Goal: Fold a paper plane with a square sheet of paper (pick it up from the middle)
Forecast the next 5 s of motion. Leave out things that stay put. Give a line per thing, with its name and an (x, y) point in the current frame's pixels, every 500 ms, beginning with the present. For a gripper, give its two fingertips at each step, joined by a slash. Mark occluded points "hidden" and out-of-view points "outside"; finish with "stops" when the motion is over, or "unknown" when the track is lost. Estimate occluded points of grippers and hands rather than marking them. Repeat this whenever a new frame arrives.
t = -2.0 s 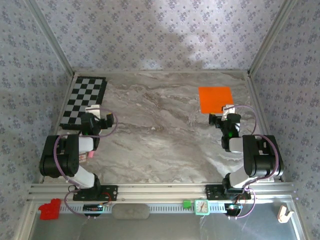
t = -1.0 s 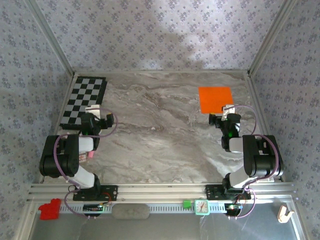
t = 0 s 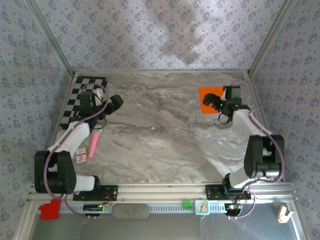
orange square paper sheet: (217, 100) (217, 100) (214, 100) (187, 120) (179, 127) (177, 129) (165, 135) (162, 137) stops
robot's left gripper: (110, 108)/(121, 100) (124, 114)/(134, 105) (125, 114)/(135, 105) (123, 116)/(134, 107) (122, 120)/(134, 110) (125, 122)/(138, 113) (127, 126)/(141, 118) (145, 129)/(162, 129) (155, 134)/(171, 137) stops
robot's right gripper: (207, 100)/(221, 107) (207, 96)/(219, 104) (202, 98)/(214, 106) (169, 122)/(184, 130) (173, 114)/(188, 120) (179, 118)/(194, 121) (161, 126)/(176, 130) (188, 110)/(203, 118) (195, 114)/(210, 123) stops

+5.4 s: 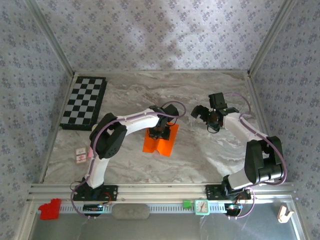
orange square paper sheet: (161, 138) (160, 135) (159, 133) (158, 130) stops
robot's left gripper: (156, 137)/(164, 138) (159, 121)/(163, 119) (154, 130)/(158, 128) (152, 133)/(155, 131) (151, 133)/(156, 130) (145, 135)/(155, 131) (144, 136)/(153, 133) stops
robot's right gripper: (195, 115)/(209, 124) (190, 111)/(200, 119) (172, 124)/(176, 126) (163, 129)/(164, 129) (164, 131)/(164, 132) (163, 131)/(164, 132) (168, 121)/(172, 123) (173, 121)/(177, 123) (173, 121)/(177, 123) (170, 124)/(174, 126) (165, 126)/(169, 128)

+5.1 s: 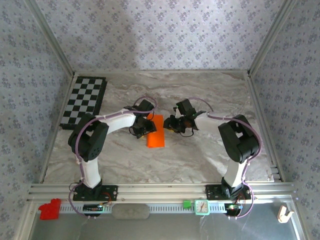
robot's left gripper: (144, 137)/(153, 134) (144, 137)/(153, 134) (144, 137)/(153, 134) (144, 138)/(153, 134) (142, 133)/(151, 129) (151, 127)/(156, 125) (155, 131)/(157, 130) (154, 133)/(155, 132) (152, 133)/(153, 133) (138, 133)/(139, 133) (150, 128)/(151, 128)
robot's right gripper: (164, 127)/(168, 129) (162, 129)/(164, 130) (160, 129)/(162, 129) (160, 130)/(162, 131) stops

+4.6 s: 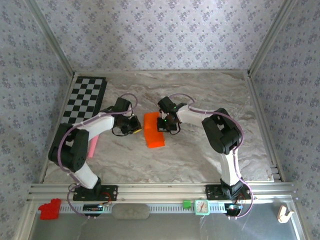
robot's left gripper: (140, 130)/(141, 129) (150, 130)/(151, 130) (140, 128)/(140, 127) (149, 126)/(150, 125) (142, 122)/(143, 122) (145, 115)/(145, 115) (144, 117)/(145, 117) (139, 113)/(139, 113) (151, 134)/(151, 134) (152, 135)/(152, 135) (149, 137)/(149, 137)

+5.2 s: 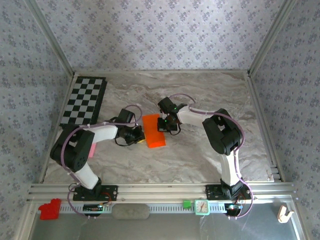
orange square paper sheet: (154, 130) (154, 130) (154, 130) (154, 130) (154, 130) (154, 131) (154, 131) (155, 131) (155, 130) (158, 132) (161, 133)
robot's left gripper: (144, 139)/(145, 139) (151, 137)/(151, 137) (148, 142)/(148, 142) (150, 140)/(151, 140) (151, 144)/(151, 144) (145, 151)/(145, 151) (149, 144)/(149, 144) (147, 149)/(147, 149) (149, 140)/(150, 140) (152, 135)/(153, 135) (156, 134)/(156, 133)
robot's right gripper: (163, 133)/(163, 133) (163, 133)/(163, 133) (163, 133)/(163, 133) (163, 133)/(163, 133) (163, 133)/(163, 133) (163, 133)/(163, 133) (163, 133)/(163, 133) (163, 133)/(163, 133) (164, 133)/(164, 133) (166, 132)/(170, 134) (174, 133)/(181, 136)

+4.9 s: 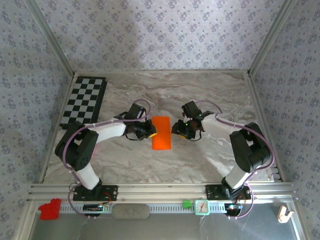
robot's right gripper: (174, 133)/(180, 136) (174, 138)/(179, 141) (170, 142)/(175, 145) (169, 146)/(174, 148) (169, 146)/(173, 148) (169, 143)/(172, 144) (169, 143)/(171, 144) (170, 145)/(173, 147) (170, 145)/(172, 146) (172, 144)/(172, 144) (171, 143)/(171, 143)

